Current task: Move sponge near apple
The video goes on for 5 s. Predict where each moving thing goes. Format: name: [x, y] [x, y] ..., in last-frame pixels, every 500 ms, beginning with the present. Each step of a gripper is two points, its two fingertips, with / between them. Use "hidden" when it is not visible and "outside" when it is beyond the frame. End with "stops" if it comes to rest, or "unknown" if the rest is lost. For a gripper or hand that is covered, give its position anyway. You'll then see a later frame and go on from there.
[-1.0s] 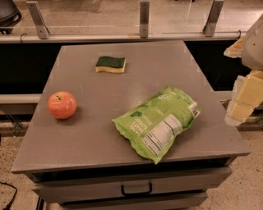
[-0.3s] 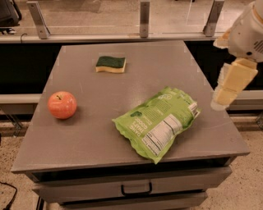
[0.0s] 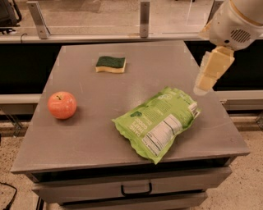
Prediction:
green and yellow sponge: [111, 65] [111, 65] [111, 65] [111, 65] [111, 65] [111, 65] [111, 65] [110, 63] [108, 62] [104, 69] [103, 81]
robot gripper with yellow fingers: [199, 92]/[200, 36] [167, 75]/[174, 28] [142, 70]/[152, 30] [131, 71]/[141, 36] [119, 73]/[129, 41] [111, 74]/[121, 46] [110, 76]/[119, 49] [113, 73]/[118, 53] [115, 71]/[118, 57] [113, 78]/[115, 64] [112, 90]/[114, 75]

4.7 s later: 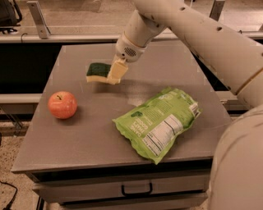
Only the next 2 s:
green and yellow sponge: [103, 73] [103, 84] [102, 92] [102, 97] [101, 101]
robot gripper with yellow fingers: [112, 82]/[114, 68] [112, 94]/[114, 78] [112, 101]/[114, 85] [112, 107]/[113, 86] [111, 114]/[112, 78]

